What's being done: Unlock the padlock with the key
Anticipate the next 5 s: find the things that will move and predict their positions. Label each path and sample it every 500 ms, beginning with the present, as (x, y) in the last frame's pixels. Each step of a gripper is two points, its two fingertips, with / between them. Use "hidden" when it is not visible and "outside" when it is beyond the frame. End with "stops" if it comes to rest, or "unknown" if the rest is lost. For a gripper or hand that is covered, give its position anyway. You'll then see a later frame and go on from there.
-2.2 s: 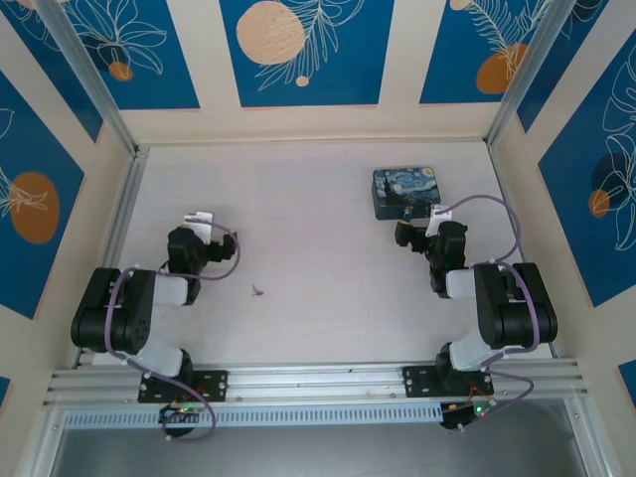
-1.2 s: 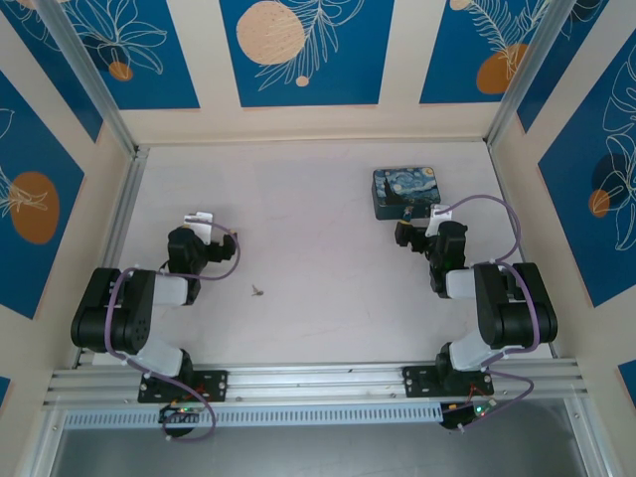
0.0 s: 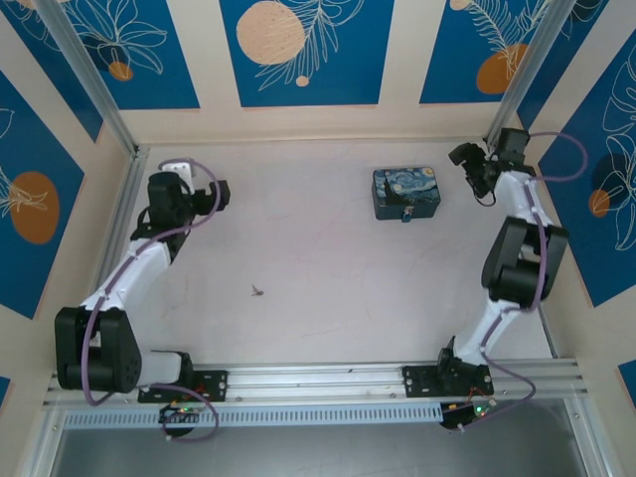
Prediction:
Starry Night tin box: (405, 193) (381, 201) (337, 221) (317, 231) (318, 233) (321, 234) stops
small padlock: (406, 216) (382, 224) (335, 245) (313, 256) (315, 258) (319, 260) (323, 261) hidden hidden hidden hidden
robot's left gripper: (187, 191)/(221, 185) (218, 204)/(247, 191) (249, 213)/(278, 204) (266, 220)/(295, 213) (285, 236)/(314, 229) (290, 245)/(319, 238) (276, 239)/(307, 232) (232, 245)/(262, 231) (202, 249)/(226, 225) (200, 254)/(221, 228) (199, 255)/(219, 228)
robot's right gripper: (454, 158)/(469, 180) (416, 175)/(427, 191) (355, 207)/(368, 220) (346, 215)/(361, 228) (344, 220)/(357, 231) (344, 224)/(357, 235) (352, 215)/(377, 233) (312, 260)/(336, 261) (262, 285)/(283, 281) (253, 288)/(271, 282) (251, 290)/(266, 284)

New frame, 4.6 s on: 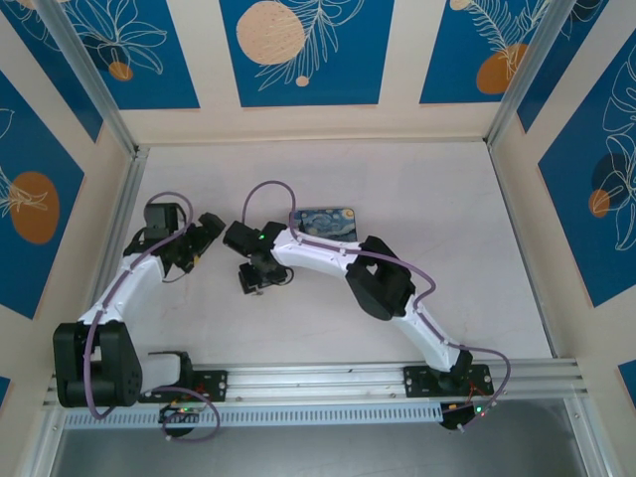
small metal keys: (257, 291) (257, 291) (258, 292) (261, 294) (275, 293) (296, 279) (298, 265) (300, 252) (302, 244) (305, 245) (309, 244)
robot's left gripper: (200, 255)/(220, 229) (200, 255)/(219, 229) (200, 255)/(220, 229) (202, 256)/(222, 229) (215, 261)/(232, 234) (251, 266)/(266, 238) (284, 263)/(289, 238) (302, 253)/(301, 232) (311, 244)/(309, 230) (311, 240)/(310, 231) (309, 249)/(308, 231)
robot's right gripper: (252, 288)/(270, 282) (251, 290)/(265, 285) (256, 292)/(266, 287) (258, 291)/(259, 290) (270, 284)/(271, 283) (297, 268)/(297, 268) (313, 240)/(314, 241) (306, 231)/(307, 232) (305, 237)/(306, 238) (310, 242)/(311, 243) (316, 241)/(317, 241)

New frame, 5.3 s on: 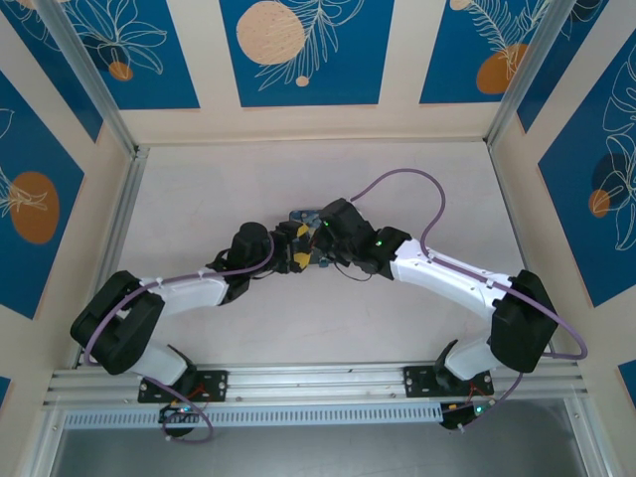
small metal keys: (311, 245) (306, 243) (306, 244) (305, 243) (306, 243) (311, 243) (320, 239) (319, 228) stops
robot's left gripper: (309, 252)/(308, 230) (311, 249)/(309, 229) (310, 244)/(309, 234) (309, 243)/(308, 239) (308, 241)/(308, 241) (308, 239)/(308, 239) (312, 223)/(312, 223) (315, 217)/(315, 217) (319, 213)/(319, 213) stops
robot's right gripper: (316, 239)/(317, 239) (311, 238)/(311, 238) (311, 239)/(311, 239) (311, 239)/(312, 239) (313, 238)/(314, 238) (322, 242)/(336, 252) (348, 246)/(361, 254) (336, 229)/(343, 235) (327, 224)/(332, 229) (322, 221)/(326, 226) (322, 223)/(322, 224)

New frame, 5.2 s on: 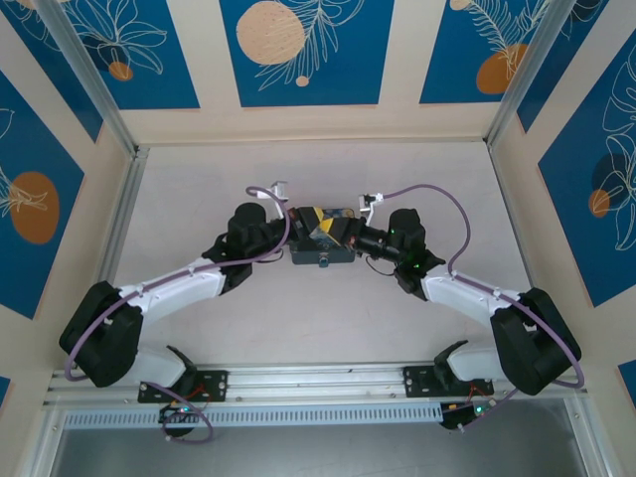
small metal keys: (321, 227) (337, 232) (337, 253) (337, 254) (336, 255) (334, 255) (332, 252) (335, 247) stops
robot's left gripper: (320, 214)/(322, 213) (300, 220)/(318, 211) (315, 178)/(339, 165) (318, 163)/(344, 148) (307, 213)/(330, 199) (321, 220)/(336, 213) (326, 233)/(334, 230) (332, 230)/(336, 228) (331, 236)/(337, 233) (333, 236)/(336, 234) (336, 236)/(337, 235)
robot's right gripper: (324, 224)/(324, 224) (338, 226)/(338, 226) (338, 246)/(338, 247) (343, 261)/(344, 261) (345, 258)/(345, 259) (335, 248)/(336, 248) (331, 246)/(331, 247) (337, 242)/(337, 243) stops

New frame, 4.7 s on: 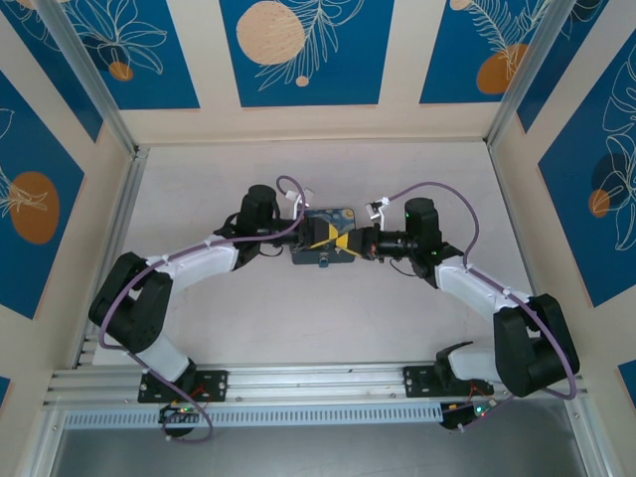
small metal keys: (336, 246) (337, 245) (336, 237) (330, 222) (328, 214) (329, 214) (329, 214) (329, 215) (329, 215) (332, 220) (338, 226)
robot's left gripper: (334, 236)/(337, 234) (337, 236)/(337, 236) (333, 232)/(333, 232) (324, 216)/(324, 216) (324, 209)/(324, 209) (325, 209)/(325, 209) (326, 210)/(326, 210) (326, 210)/(326, 210) (325, 210)/(325, 210) (325, 211)/(325, 211) (308, 223)/(325, 212)
robot's right gripper: (339, 242)/(339, 242) (339, 243)/(339, 243) (359, 226)/(374, 240) (373, 229)/(383, 243) (353, 205)/(355, 210) (334, 208)/(335, 211) (329, 209)/(330, 212) (332, 214)/(333, 216) (335, 213)/(335, 214) (335, 215)/(335, 215) (343, 223)/(344, 223)

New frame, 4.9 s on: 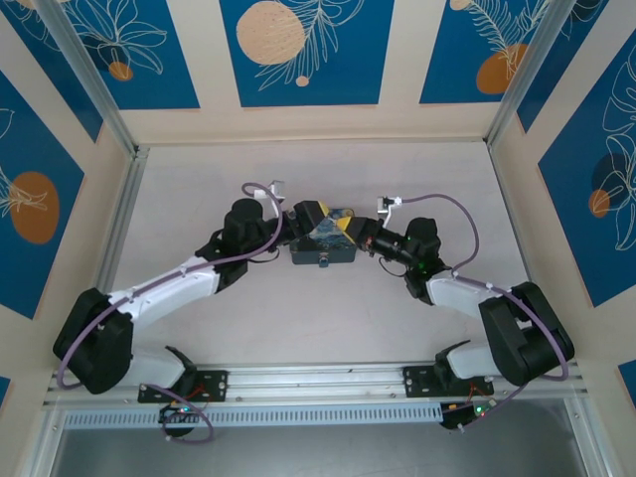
Starry Night tin box: (323, 236) (323, 236) (323, 236) (323, 236) (326, 231) (326, 228) (329, 224) (335, 222) (336, 222) (337, 221) (332, 216)
small metal keys: (335, 225) (349, 233) (346, 241) (344, 240) (346, 235) stops
robot's left gripper: (312, 221)/(326, 210) (305, 263)/(333, 262) (307, 275)/(334, 280) (314, 271)/(338, 280) (325, 261)/(348, 270) (313, 256)/(339, 264) (332, 253)/(355, 258) (336, 250)/(356, 250) (335, 249)/(348, 248) (335, 248)/(344, 247) (339, 244)/(341, 243)
robot's right gripper: (340, 221)/(340, 221) (355, 228)/(355, 229) (349, 237)/(350, 237) (348, 235)/(348, 235) stops

